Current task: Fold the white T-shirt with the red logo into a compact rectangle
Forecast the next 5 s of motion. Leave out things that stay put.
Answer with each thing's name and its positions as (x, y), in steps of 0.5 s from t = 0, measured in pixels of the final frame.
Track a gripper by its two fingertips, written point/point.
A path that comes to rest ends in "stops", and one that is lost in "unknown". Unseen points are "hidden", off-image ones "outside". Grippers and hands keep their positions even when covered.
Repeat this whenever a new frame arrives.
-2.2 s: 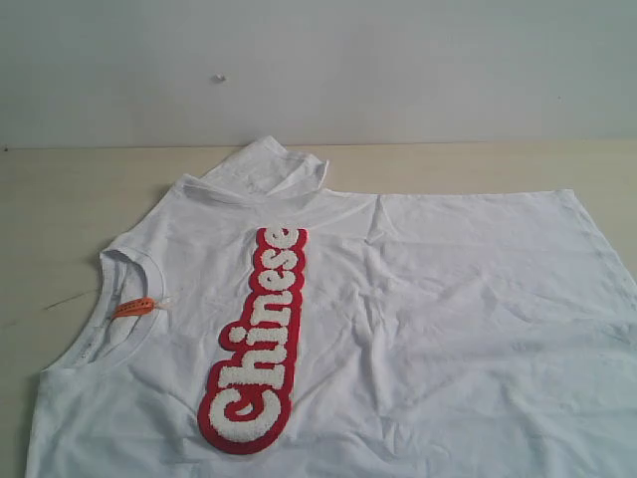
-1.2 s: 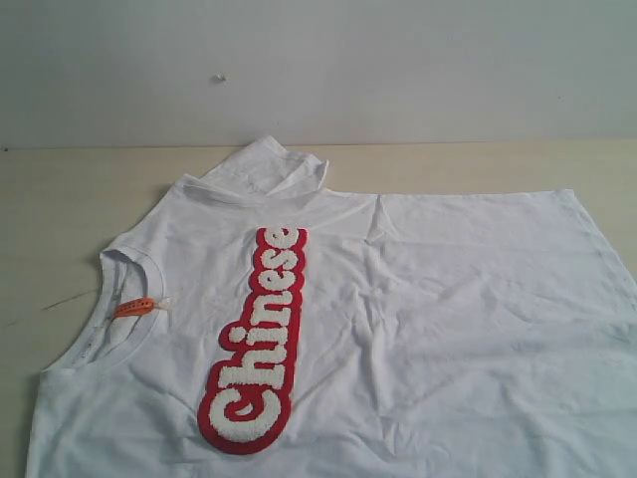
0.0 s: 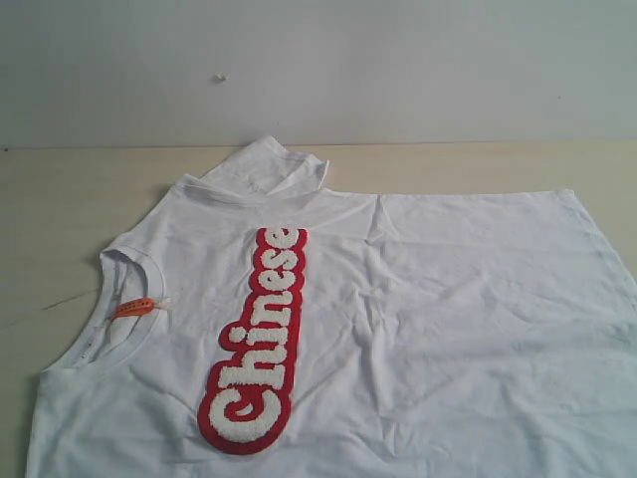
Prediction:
robot's left gripper: outside outside outside (93, 47)/(93, 47) (147, 163)/(147, 163) (171, 237)/(171, 238) (144, 296)/(144, 297) (139, 254)/(134, 309) (142, 247)/(138, 308) (155, 272)/(148, 330) (137, 272)/(129, 323)
robot's right gripper: outside outside outside outside (548, 177)/(548, 177) (576, 265)/(576, 264) (567, 291)/(567, 290) (562, 292)/(561, 273) (562, 317)/(558, 252) (616, 342)/(593, 275) (583, 330)/(570, 264)

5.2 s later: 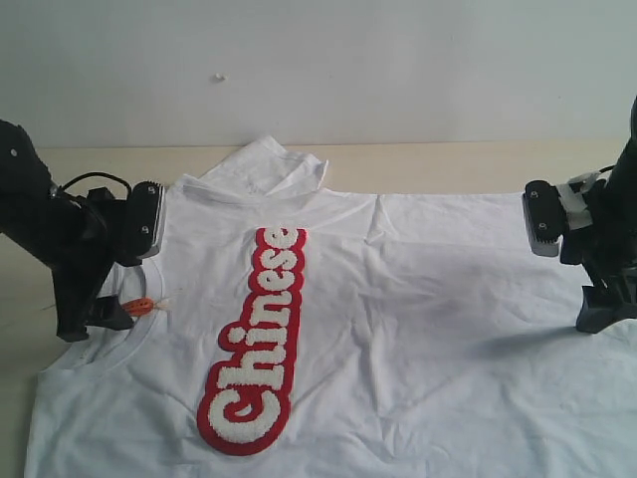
robot's left gripper: (138, 265)/(130, 325) (158, 268)/(152, 326) (159, 287)/(155, 337) (160, 287)/(156, 343) (161, 275)/(159, 333) (112, 265)/(110, 311) (158, 252)/(158, 253) (151, 227)/(153, 302) (156, 268)/(140, 348) (161, 295)/(143, 363) (159, 312)/(159, 318)
robot's right gripper: (582, 330)/(569, 264) (579, 339)/(566, 274) (579, 341)/(565, 277) (579, 341)/(565, 277) (579, 341)/(565, 277) (581, 345)/(566, 281) (582, 346)/(568, 283) (581, 348)/(569, 285) stops

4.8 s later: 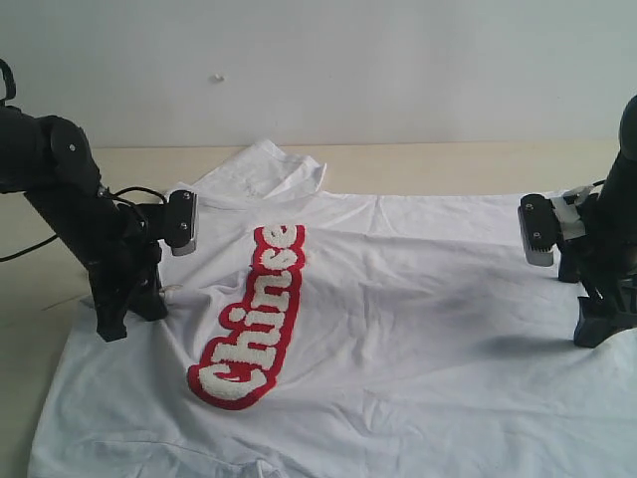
white T-shirt with red logo: (340, 331) (339, 332) (336, 332) (312, 299) (284, 262) (276, 263) (279, 286) (283, 309) (284, 300) (284, 284) (291, 329)
robot's left gripper: (159, 312)/(159, 319) (159, 312)/(159, 318) (150, 294)/(150, 300) (106, 189)/(107, 196) (49, 127)/(52, 135) outside outside outside outside outside outside
robot's right gripper: (581, 350)/(568, 288) (573, 327)/(571, 316) (577, 324)/(576, 320) (565, 236)/(565, 231) (519, 154)/(521, 150) (595, 155)/(597, 150) outside (632, 162)/(635, 156) (590, 271)/(592, 266) outside outside

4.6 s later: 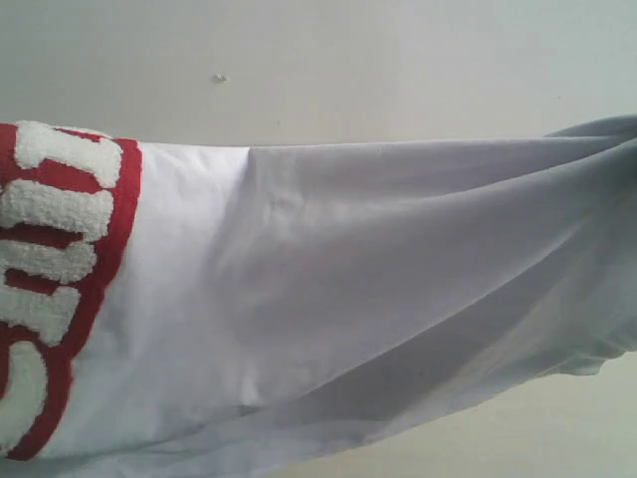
white T-shirt with red logo: (279, 289) (294, 339) (301, 361) (301, 339) (308, 320) (305, 317) stops
robot's left gripper: outside outside (95, 278)/(97, 287) (90, 235)/(95, 241) (115, 249)/(119, 255) (123, 236)/(127, 241) (125, 232)/(130, 237) (128, 225)/(132, 230) (124, 221)/(137, 231) (123, 223)/(137, 234) (101, 202)/(160, 248)
robot's right gripper: outside (628, 247)/(631, 241) (531, 295)/(534, 291) (544, 230)/(547, 226) (527, 218)/(530, 215) (511, 207)/(515, 204) (489, 232)/(538, 189) (488, 232)/(538, 189) (489, 233)/(539, 190) (489, 234)/(539, 193) (490, 241)/(541, 200)

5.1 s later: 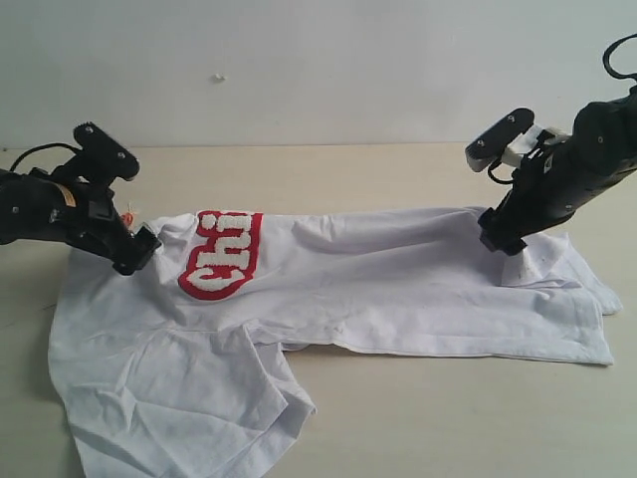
white T-shirt with red logo: (305, 317) (307, 311) (309, 305) (312, 302) (314, 302) (320, 296) stops
robot's left gripper: (99, 201)/(157, 248) (47, 192)/(115, 229) outside/(66, 218) outside/(5, 190) outside outside/(56, 189) (23, 167)/(100, 201) (25, 211)/(102, 241) (147, 292)/(178, 330) (186, 367)/(215, 449) (198, 403)/outside
robot's right gripper: (489, 241)/(541, 201) (484, 264)/(540, 233) (499, 249)/(563, 229) (511, 251)/(575, 230) (496, 236)/(560, 214) (506, 179)/(574, 156) (533, 144)/(607, 127) (566, 174)/(575, 172) (537, 198)/(538, 198) (532, 174)/(533, 174) (536, 159)/(537, 159)

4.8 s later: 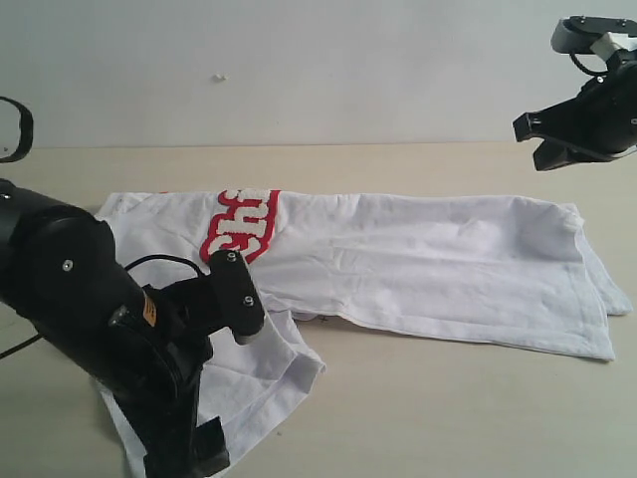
white T-shirt with red logo: (320, 298) (322, 296) (324, 295) (332, 290) (349, 275) (353, 270) stops
robot's left gripper: (197, 377)/(222, 467) (206, 420)/outside (223, 438)/(226, 447) (201, 379)/(203, 389) (189, 213)/(192, 221) (212, 216)/(215, 223) (199, 200)/(214, 226) (193, 197)/(221, 235) (185, 192)/(225, 238) (183, 197)/(225, 240) (181, 185)/(224, 229)
robot's right gripper: (535, 163)/(536, 163) (536, 159)/(536, 159) (536, 159)/(536, 159) (534, 164)/(535, 164) (532, 171)/(533, 171) (529, 184)/(529, 184) (528, 188)/(529, 188) (435, 190)/(435, 190) (385, 212)/(386, 212) (293, 225)/(293, 225) (290, 246)/(290, 246)

